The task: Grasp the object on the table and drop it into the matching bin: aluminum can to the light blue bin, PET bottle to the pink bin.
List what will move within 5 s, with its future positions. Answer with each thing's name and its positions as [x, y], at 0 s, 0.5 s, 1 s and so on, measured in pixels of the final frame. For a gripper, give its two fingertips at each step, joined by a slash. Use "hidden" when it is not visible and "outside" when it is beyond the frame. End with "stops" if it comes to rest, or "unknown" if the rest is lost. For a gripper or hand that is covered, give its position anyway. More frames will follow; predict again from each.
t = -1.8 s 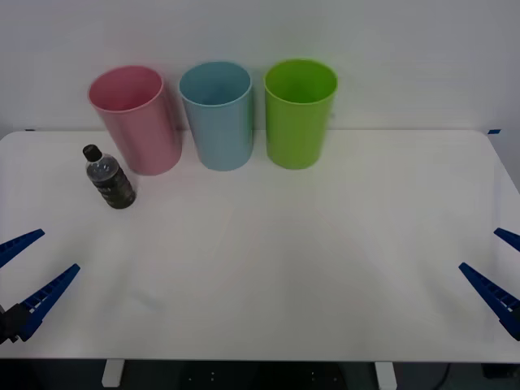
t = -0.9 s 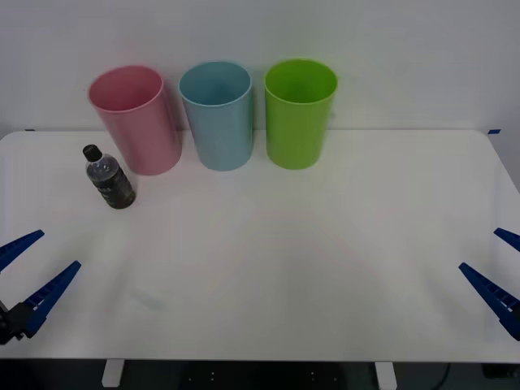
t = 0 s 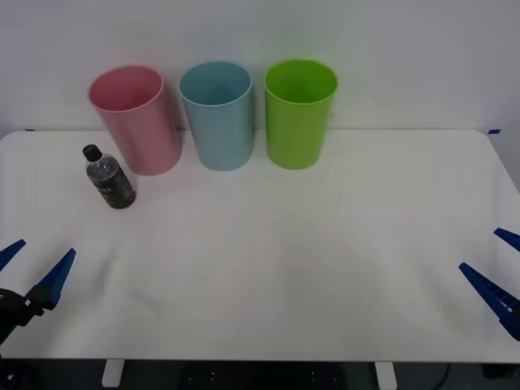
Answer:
PET bottle with black cap and dark label: [110, 179] [110, 179] [110, 179] [110, 179] [110, 179] [110, 179] [110, 179] [106, 178] [96, 178] [87, 177] [74, 154]
robot's left gripper: [67, 250]/[20, 244] [83, 232]/[37, 227] [103, 216]/[59, 213] [116, 201]/[73, 198] [123, 191]/[81, 188] [127, 181]/[85, 178] [131, 177]/[90, 174] [121, 177]/[100, 175] [115, 180]/[107, 179] [99, 181]/[91, 180] [84, 156]/[75, 155]

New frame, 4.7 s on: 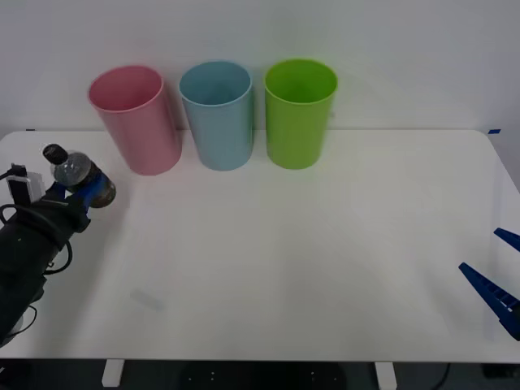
PET bottle with black cap and dark label: [82, 177] [66, 134] [51, 92] [62, 66] [82, 47] [105, 43] [118, 55] [142, 101] [143, 128] [136, 132] [136, 132]
robot's left gripper: [90, 174]/[82, 173] [75, 138]/[67, 137] [60, 88]/[52, 88] [66, 54]/[58, 53] [91, 45]/[83, 43] [118, 41]/[110, 39] [124, 42]/[108, 39] [137, 46]/[96, 38] [125, 61]/[88, 56] [101, 92]/[64, 85] [80, 137]/[41, 121]

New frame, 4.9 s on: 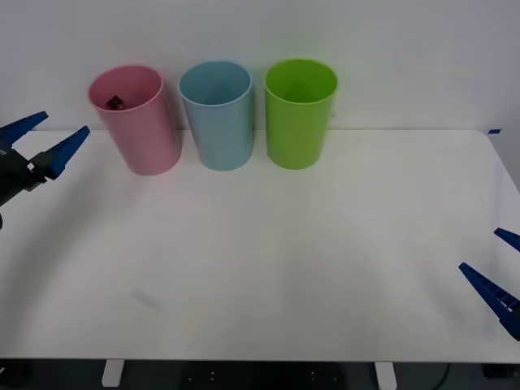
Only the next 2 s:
robot's left gripper: [82, 130]/[44, 116] [57, 184]/[19, 157] [29, 240]/outside [17, 276]/outside [10, 300]/outside

